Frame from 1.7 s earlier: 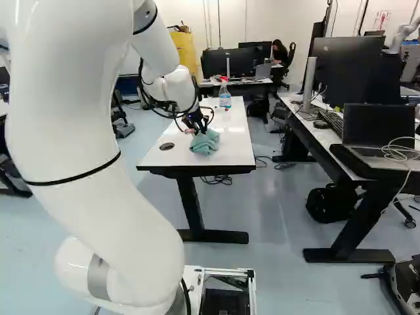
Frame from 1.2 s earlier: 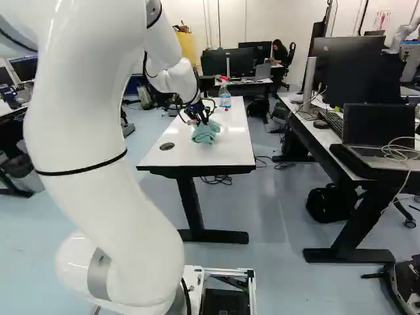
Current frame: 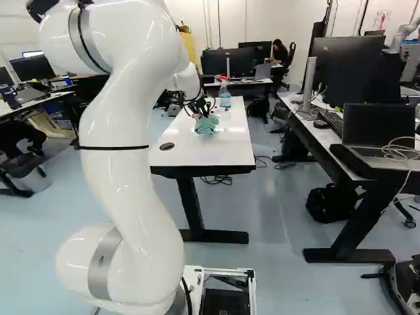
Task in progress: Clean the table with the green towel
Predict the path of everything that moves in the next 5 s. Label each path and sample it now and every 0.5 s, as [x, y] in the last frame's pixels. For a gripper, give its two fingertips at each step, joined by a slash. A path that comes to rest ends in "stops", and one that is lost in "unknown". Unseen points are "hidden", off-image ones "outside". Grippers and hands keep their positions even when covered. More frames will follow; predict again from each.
green towel: [206, 125] [207, 128] [208, 131] [208, 132] [207, 132] [206, 130] [206, 129] [204, 130] [202, 132] [199, 134] [207, 133]
robot's right gripper: [206, 120]/[209, 120] [206, 125]/[209, 124] [207, 130]/[209, 130] [207, 130]/[209, 130] [206, 133]/[209, 133] [207, 133]/[209, 133] [206, 129]/[209, 129] [199, 129]/[202, 129] [195, 132]/[198, 132] [199, 134]/[202, 134] [207, 133]/[210, 133]

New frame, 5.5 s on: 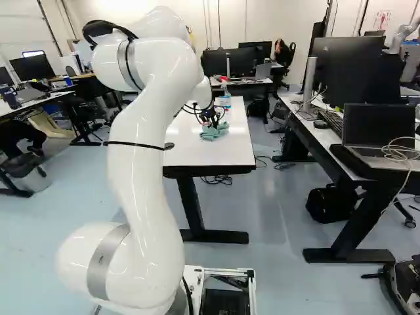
green towel: [214, 131] [211, 129] [208, 128] [205, 127] [199, 129] [195, 133] [196, 136] [200, 138] [201, 139] [200, 136] [199, 136]
robot's right gripper: [215, 131]/[217, 131] [214, 128]/[216, 128] [209, 125]/[212, 125] [202, 126]/[205, 126] [197, 129]/[199, 129] [193, 133]/[195, 133] [194, 137]/[197, 136] [199, 139]/[202, 139] [199, 137]/[202, 137] [198, 133]/[201, 133] [197, 133]/[200, 133]

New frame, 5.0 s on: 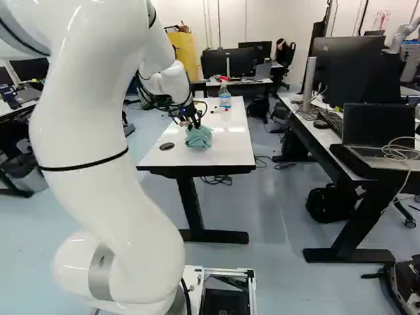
green towel: [199, 136] [200, 139] [205, 141] [213, 143] [222, 145] [227, 149] [233, 153] stops
robot's right gripper: [197, 133]/[200, 133] [199, 136]/[202, 136] [203, 137]/[206, 137] [212, 138]/[215, 138] [222, 140]/[225, 140] [232, 142]/[236, 142] [229, 141]/[242, 143] [222, 138]/[249, 142] [217, 133]/[245, 136] [206, 133]/[234, 135] [196, 133]/[223, 134]

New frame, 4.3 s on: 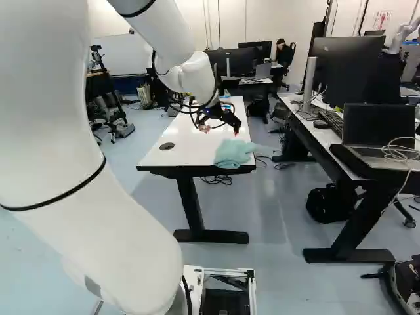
robot's right gripper: [211, 133]/[238, 135] [200, 133]/[227, 134] [190, 133]/[217, 134] [190, 134]/[217, 134] [190, 135]/[216, 136] [189, 138]/[215, 138] [187, 141]/[214, 142] [184, 145]/[212, 145] [182, 148]/[210, 148] [180, 150]/[209, 150] [179, 151]/[208, 151]

